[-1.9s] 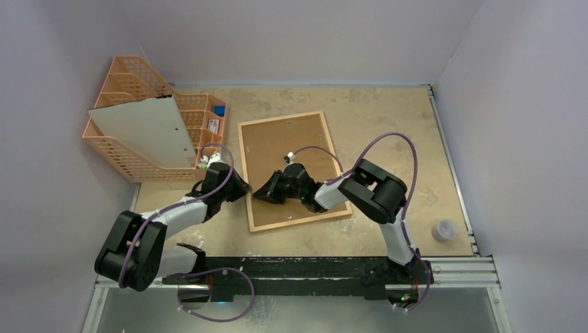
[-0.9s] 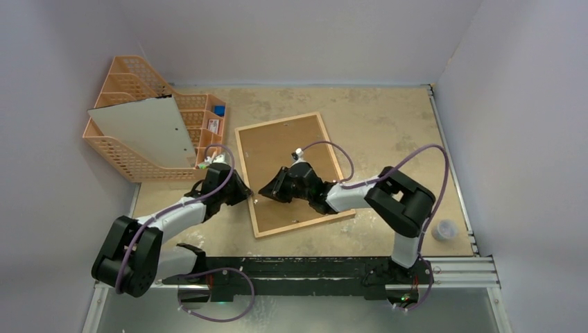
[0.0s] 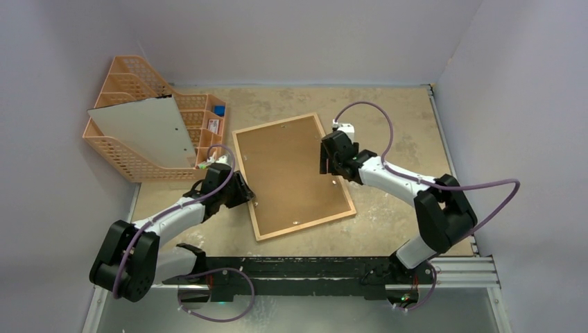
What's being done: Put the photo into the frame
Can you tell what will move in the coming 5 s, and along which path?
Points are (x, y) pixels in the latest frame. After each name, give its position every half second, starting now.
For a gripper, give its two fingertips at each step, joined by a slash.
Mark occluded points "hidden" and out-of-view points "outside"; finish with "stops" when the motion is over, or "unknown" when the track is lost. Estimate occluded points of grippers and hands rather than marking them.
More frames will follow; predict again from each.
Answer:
robot's right gripper: (327, 166)/(346, 166) (333, 178)/(348, 177) (332, 181)/(345, 180) (336, 181)/(346, 182) (340, 180)/(344, 181) (339, 178)/(348, 179) (328, 155)/(338, 156) (321, 143)/(332, 143) (319, 139)/(329, 139) (323, 138)/(326, 138) (324, 138)/(327, 138)

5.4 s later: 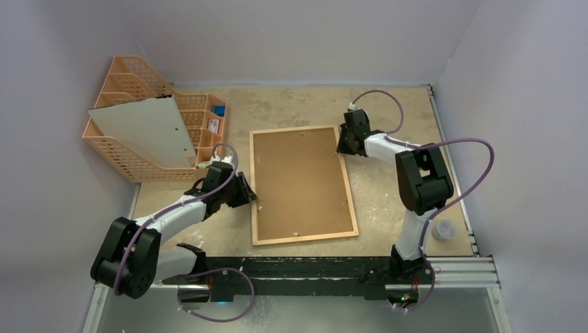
robot's right gripper: (338, 149)/(341, 150) (339, 148)/(350, 151) (309, 139)/(315, 142) (305, 139)/(311, 143) (306, 136)/(311, 139) (306, 133)/(310, 136) (313, 123)/(320, 128) (301, 132)/(308, 135) (273, 159)/(277, 161) (268, 159)/(271, 161) (264, 162)/(267, 164)

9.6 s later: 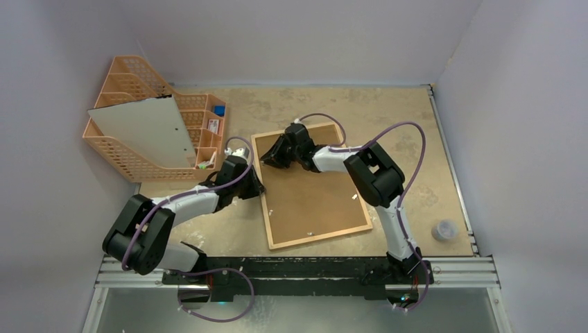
robot's left gripper: (261, 190)/(265, 189) (256, 190)/(265, 187) (253, 182)/(257, 180) (255, 181)/(258, 179) stops

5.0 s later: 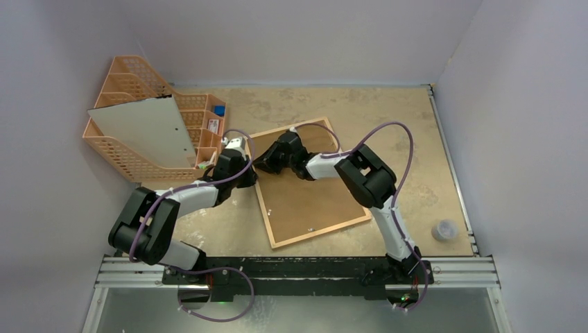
wooden picture frame: (303, 180) (306, 180) (306, 180) (306, 180) (307, 179) (308, 169) (308, 168) (308, 171) (308, 176) (309, 181) (309, 181)
robot's left gripper: (255, 177)/(258, 177) (254, 178)/(259, 178) (250, 171)/(264, 168) (243, 161)/(258, 155) (250, 153)/(256, 151) (259, 135)/(263, 134) (256, 134)/(266, 132) (259, 138)/(270, 135) (264, 145)/(273, 141) (244, 150)/(260, 144) (245, 201)/(252, 198)
robot's right gripper: (253, 164)/(254, 166) (256, 162)/(259, 165) (283, 154)/(288, 156) (284, 171)/(288, 172) (299, 160)/(302, 161) (335, 152)/(339, 154) (351, 157)/(361, 162) (347, 161)/(355, 165) (349, 177)/(355, 181) (355, 161)/(366, 167) (298, 187)/(301, 189)

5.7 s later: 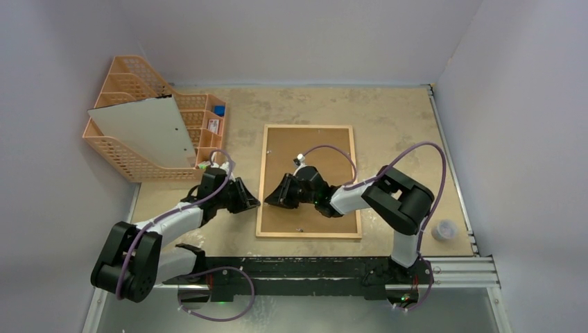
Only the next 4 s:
robot's right gripper: (266, 200)/(268, 201) (264, 200)/(266, 201) (265, 200)/(265, 200) (264, 200)/(265, 200) (267, 197)/(269, 198) (267, 200)/(268, 201) (268, 199)/(268, 199) (268, 196)/(268, 196) (272, 187)/(273, 188)

